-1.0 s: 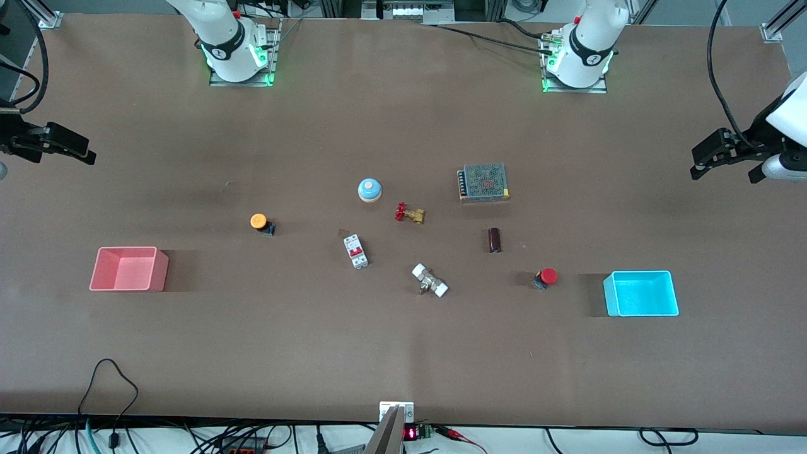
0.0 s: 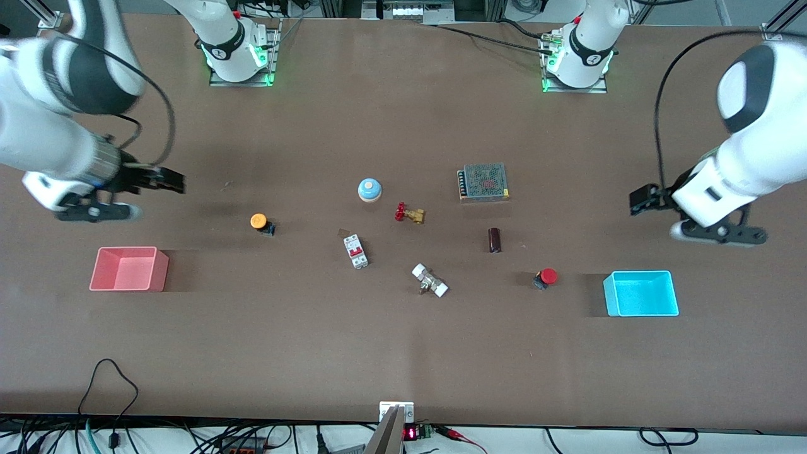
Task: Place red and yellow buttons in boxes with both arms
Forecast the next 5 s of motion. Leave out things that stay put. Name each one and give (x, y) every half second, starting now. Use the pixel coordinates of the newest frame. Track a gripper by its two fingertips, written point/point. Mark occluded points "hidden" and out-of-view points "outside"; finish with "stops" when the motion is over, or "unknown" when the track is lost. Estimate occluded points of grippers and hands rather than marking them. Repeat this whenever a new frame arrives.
yellow push button: (262, 224) (262, 224) (262, 224) (262, 224) (262, 224) (263, 224) (264, 224) (242, 230) (173, 251) (139, 260) (132, 261)
red push button: (545, 279) (545, 279) (545, 279) (545, 279) (545, 279) (551, 280) (568, 286) (603, 289) (636, 288) (645, 288) (638, 288)
robot's left gripper: (635, 210)/(681, 215) (577, 251)/(614, 252) (539, 274)/(573, 271) (527, 272)/(559, 270) (532, 273)/(557, 272) (536, 274)/(552, 273) (547, 280)/(561, 279) (598, 284)/(613, 282) (640, 283)/(655, 282) (629, 281)/(643, 280) (627, 284)/(644, 283)
robot's right gripper: (136, 189)/(178, 189) (214, 217)/(251, 214) (230, 223)/(265, 220) (237, 223)/(271, 220) (242, 224)/(275, 221) (243, 223)/(275, 221) (255, 222)/(269, 222) (250, 227)/(265, 227) (165, 255)/(181, 257) (117, 253)/(134, 254) (117, 256)/(133, 256)

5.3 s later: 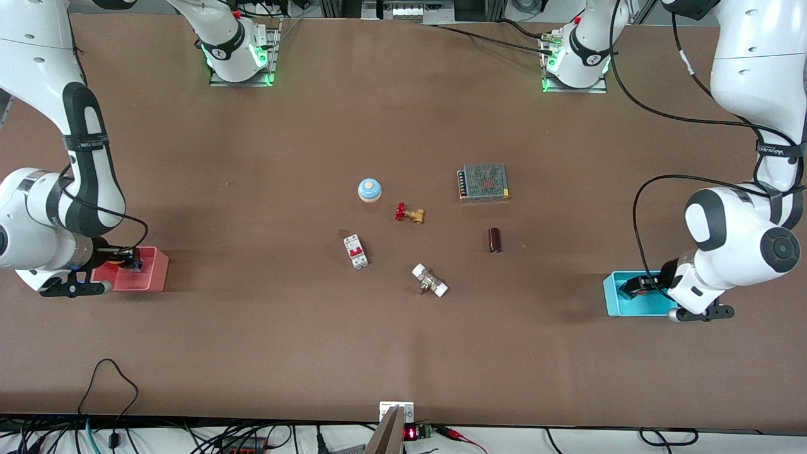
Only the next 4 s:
robot's left gripper: (629, 290)/(654, 288) (647, 300)/(684, 298) (680, 267)/(726, 266) (709, 224)/(763, 224) (703, 201)/(758, 201) (707, 179)/(763, 180) (710, 172)/(767, 175) (706, 178)/(762, 177) (706, 178)/(762, 177)
robot's right gripper: (120, 257)/(136, 257) (119, 266)/(134, 266) (125, 269)/(140, 268) (108, 274)/(141, 273) (84, 273)/(123, 271) (75, 253)/(119, 246) (43, 190)/(90, 190) (33, 172)/(84, 173) (27, 151)/(79, 152)

